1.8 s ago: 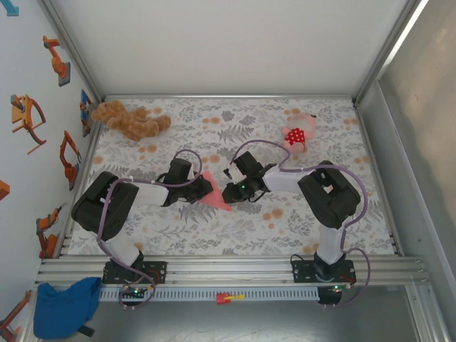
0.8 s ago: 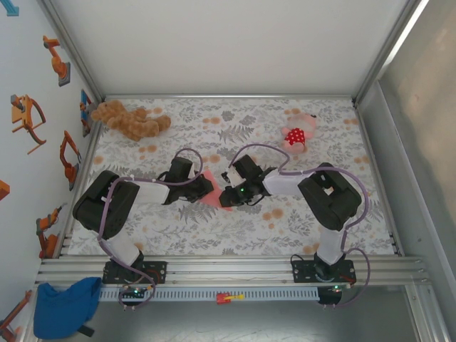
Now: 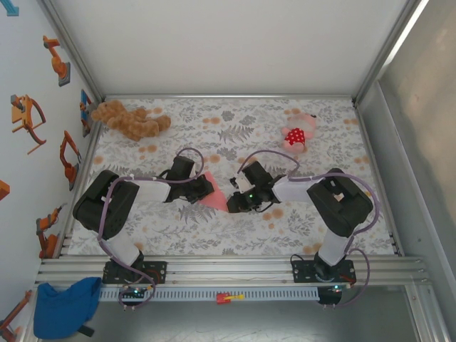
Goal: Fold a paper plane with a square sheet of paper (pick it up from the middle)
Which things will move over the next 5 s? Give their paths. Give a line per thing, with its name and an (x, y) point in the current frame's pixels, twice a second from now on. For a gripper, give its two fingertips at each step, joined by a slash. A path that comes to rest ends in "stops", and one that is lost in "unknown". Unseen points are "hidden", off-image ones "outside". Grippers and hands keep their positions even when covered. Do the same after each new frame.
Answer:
robot's left gripper: (213, 191)/(214, 191) (213, 191)/(214, 191) (213, 191)/(214, 191) (213, 192)/(214, 192) (213, 192)/(214, 191) (214, 190)/(216, 189) (218, 193)/(219, 192) (218, 194)/(218, 194) (210, 188)/(211, 188) (198, 180)/(199, 179) (180, 168)/(183, 166)
robot's right gripper: (226, 210)/(228, 210) (220, 196)/(221, 196) (220, 203)/(220, 203) (235, 216)/(235, 216) (222, 199)/(222, 199) (223, 203)/(223, 203) (223, 203)/(223, 203) (224, 203)/(224, 203) (224, 203)/(224, 203) (224, 203)/(224, 203) (224, 198)/(225, 198)

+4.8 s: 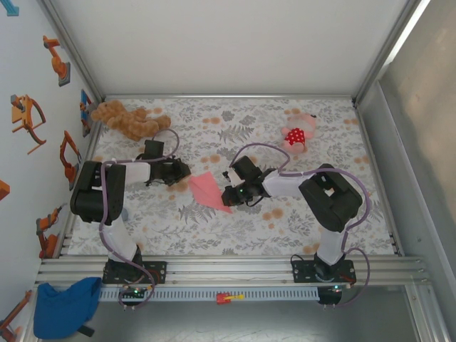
pink folded paper: (208, 191) (209, 190) (209, 189) (207, 179) (202, 155) (198, 152) (200, 150) (202, 148) (196, 155) (189, 162) (195, 168)
robot's left gripper: (189, 174)/(190, 173) (166, 167)/(176, 161) (159, 187)/(173, 175) (166, 189)/(180, 177) (188, 173)/(197, 165) (202, 159)/(207, 156) (205, 156)/(207, 156) (205, 157)/(205, 157) (196, 157)/(197, 157) (186, 171)/(187, 171) (197, 180)/(198, 181)
robot's right gripper: (224, 202)/(224, 202) (220, 180)/(227, 180) (213, 180)/(218, 179) (211, 179)/(211, 179) (208, 147)/(208, 147) (205, 143)/(205, 143) (207, 141)/(207, 141) (216, 141)/(219, 143) (244, 137)/(250, 138) (258, 140)/(265, 140) (271, 144)/(278, 145)

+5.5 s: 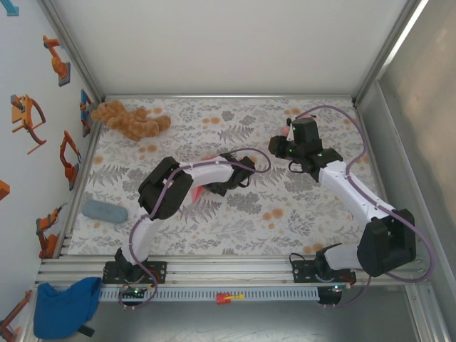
pink folded paper: (208, 174) (209, 177) (210, 177) (212, 178) (213, 178) (217, 176) (222, 175) (221, 175) (220, 177) (224, 174) (226, 173)
robot's left gripper: (205, 182)/(207, 184) (214, 182)/(222, 186) (222, 187)/(235, 189) (205, 185)/(219, 184) (202, 183)/(215, 181) (209, 182)/(216, 178) (212, 184)/(216, 182) (213, 185)/(216, 182) (212, 186)/(216, 183) (218, 188)/(226, 187) (220, 189)/(230, 193)
robot's right gripper: (272, 143)/(279, 145) (274, 143)/(281, 145) (274, 146)/(284, 149) (269, 147)/(279, 151) (265, 150)/(274, 154) (241, 176)/(248, 182) (233, 183)/(237, 187) (229, 181)/(232, 185) (227, 179)/(228, 179) (232, 176)/(232, 176) (235, 179)/(235, 179)

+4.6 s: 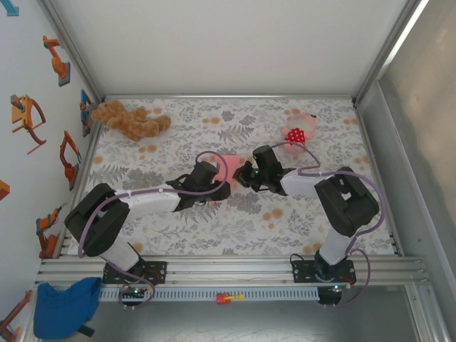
pink folded paper: (224, 174) (226, 173) (227, 171) (227, 176) (227, 178) (227, 178) (230, 179) (233, 181) (234, 183) (231, 186) (229, 187)
robot's left gripper: (219, 189)/(228, 189) (219, 188)/(229, 192) (219, 186)/(228, 191) (220, 186)/(230, 190) (218, 186)/(230, 192) (222, 187)/(231, 192) (226, 189)/(230, 191) (231, 193)/(233, 195) stops
robot's right gripper: (233, 177)/(233, 177) (235, 179)/(235, 179) (234, 179)/(234, 179) (234, 180)/(235, 180) (234, 179)/(234, 179) (234, 181)/(234, 181) (234, 178)/(238, 183) (248, 171)/(253, 178) (249, 169)/(259, 175) (244, 173)/(255, 177) (236, 179)/(249, 181)

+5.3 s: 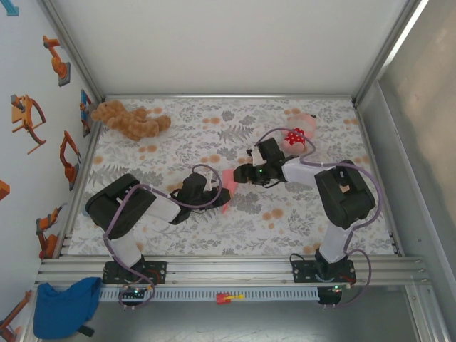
robot's left gripper: (232, 196)/(232, 196) (231, 195)/(234, 195) (232, 196)/(233, 195) (232, 195)/(232, 195) (229, 196)/(232, 195) (223, 201)/(228, 200) (221, 199)/(228, 198) (222, 199)/(231, 199) stops

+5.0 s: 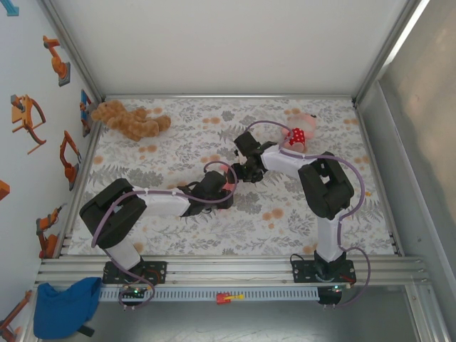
robot's left gripper: (225, 198)/(231, 198) (226, 198)/(229, 198) (226, 198)/(228, 198) (226, 198)/(228, 198) (226, 198)/(228, 197) (222, 200)/(226, 199) (220, 204)/(224, 203) (221, 205)/(223, 204) (218, 204)/(222, 202) (222, 192)/(225, 191) (224, 189)/(226, 188)
robot's right gripper: (232, 181)/(246, 180) (232, 179)/(246, 179) (235, 170)/(247, 169) (230, 178)/(242, 176) stops

